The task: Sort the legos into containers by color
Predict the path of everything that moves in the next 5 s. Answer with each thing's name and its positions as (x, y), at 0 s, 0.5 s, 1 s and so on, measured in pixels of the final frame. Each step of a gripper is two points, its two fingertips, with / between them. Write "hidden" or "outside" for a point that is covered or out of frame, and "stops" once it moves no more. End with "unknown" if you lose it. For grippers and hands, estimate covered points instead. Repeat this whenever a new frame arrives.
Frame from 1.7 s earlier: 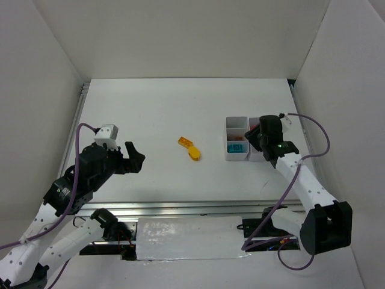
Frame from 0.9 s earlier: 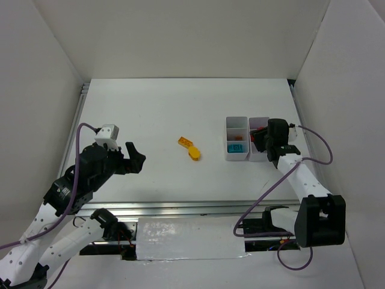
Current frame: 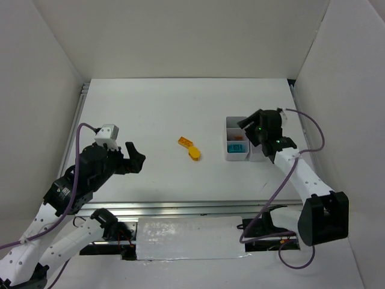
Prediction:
rounded yellow lego piece: (194, 153) (194, 153) (194, 153) (206, 150) (247, 135) (253, 140) (259, 144) (259, 147) (258, 145) (228, 131) (197, 140)
robot's left gripper: (123, 155)/(144, 156) (121, 154)/(142, 155) (121, 154)/(143, 155) (122, 154)/(143, 155) (118, 156)/(140, 155) (119, 156)/(140, 155) (120, 156)/(141, 156) (120, 156)/(142, 156) (121, 156)/(142, 156) (150, 156)/(166, 161) (178, 154)/(188, 164)
robot's right gripper: (239, 123)/(246, 134) (187, 141)/(204, 138) (189, 157)/(201, 151) (193, 155)/(201, 152) (254, 135)/(260, 142) (260, 141)/(263, 150) (261, 140)/(263, 150) (261, 143)/(263, 152) (261, 141)/(265, 149) (224, 128)/(232, 133) (191, 141)/(202, 144)

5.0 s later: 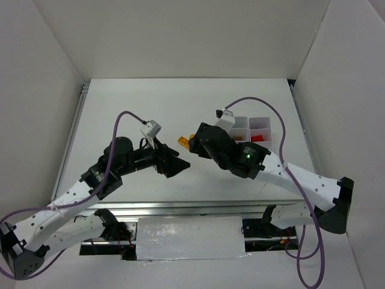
rounded yellow lego piece: (194, 141) (182, 143) (175, 143) (173, 146) (178, 157) (191, 186) (192, 189) (193, 192) (194, 193) (194, 192) (196, 188)
robot's left gripper: (178, 153)/(189, 163) (179, 149)/(190, 158) (177, 152)/(182, 156) (173, 153)/(179, 158) (177, 161)/(181, 168) (188, 189)/(187, 199) (189, 198)/(187, 207) (192, 193)/(191, 202) stops
robot's right gripper: (190, 141)/(200, 144) (179, 144)/(188, 146) (170, 144)/(180, 147) (168, 150)/(185, 153) (187, 156)/(201, 149) (196, 184)/(199, 160) (193, 193)/(193, 174) (191, 183)/(195, 166) (192, 190)/(196, 175) (193, 192)/(196, 178) (194, 192)/(194, 185)

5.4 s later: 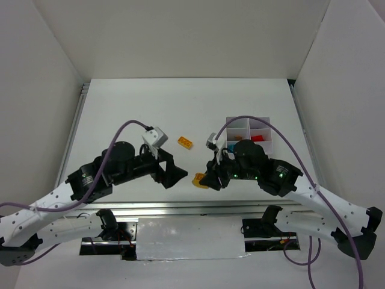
robot's left gripper: (172, 156)/(186, 172) (122, 154)/(145, 156) (127, 158)/(150, 162) (130, 159)/(152, 164) (132, 160)/(153, 165) (135, 160)/(156, 167) (137, 160)/(157, 167) (139, 161)/(158, 169) (135, 159)/(156, 166) (106, 161)/(129, 156) (109, 161)/(133, 157)
robot's right gripper: (199, 181)/(203, 175) (252, 146)/(258, 152) (270, 143)/(272, 150) (267, 134)/(269, 141) (265, 142)/(267, 149) (264, 143)/(267, 149) (263, 143)/(266, 150) (261, 139)/(265, 150) (246, 130)/(256, 145) (178, 133)/(195, 127) (177, 148)/(189, 136)

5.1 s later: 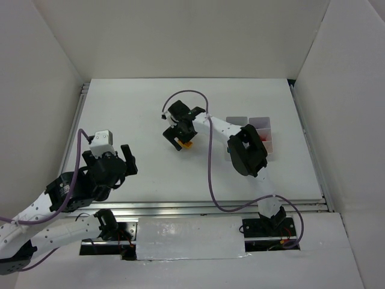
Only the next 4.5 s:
rectangular yellow lego brick: (185, 143) (212, 132) (239, 121) (260, 150) stops
robot's left gripper: (109, 161)/(133, 157) (111, 160)/(135, 157) (110, 160)/(134, 156) (112, 159)/(136, 157) (116, 158)/(140, 157) (118, 158)/(141, 158) (119, 158)/(142, 158) (111, 147)/(133, 140) (65, 156)/(88, 143) (61, 170)/(85, 157)
robot's right gripper: (178, 150)/(189, 139) (182, 150)/(186, 147) (232, 125)/(238, 128) (264, 141)/(266, 148) (261, 144)/(263, 151) (260, 143)/(261, 150) (260, 141)/(263, 152) (262, 116)/(277, 130) (302, 151)/(324, 158) (317, 168)/(339, 175)

